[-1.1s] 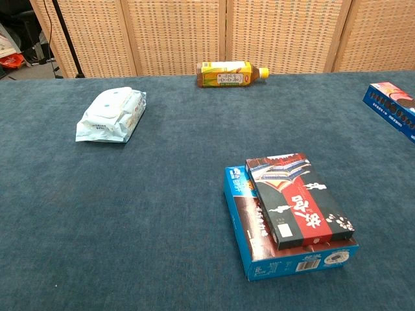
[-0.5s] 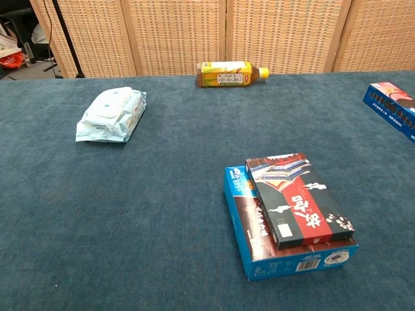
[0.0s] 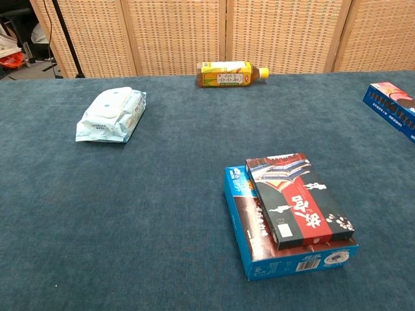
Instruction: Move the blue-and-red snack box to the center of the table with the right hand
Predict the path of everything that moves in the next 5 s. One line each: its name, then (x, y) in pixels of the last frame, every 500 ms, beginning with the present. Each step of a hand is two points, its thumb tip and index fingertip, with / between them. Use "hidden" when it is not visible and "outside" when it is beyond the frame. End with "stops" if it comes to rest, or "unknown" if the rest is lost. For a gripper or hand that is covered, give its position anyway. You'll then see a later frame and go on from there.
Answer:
blue-and-red Oreo snack box: (401, 113) (401, 113) (401, 113) (401, 113) (394, 113) (365, 116) (318, 117) (280, 120) (244, 126) (222, 129) (222, 129)
right robot hand: outside outside outside outside outside (394, 87)/(368, 92) (346, 86)/(321, 92) (307, 86)/(283, 92) (269, 88)/(247, 95) (250, 77)/(230, 82) (285, 38)/(261, 41)

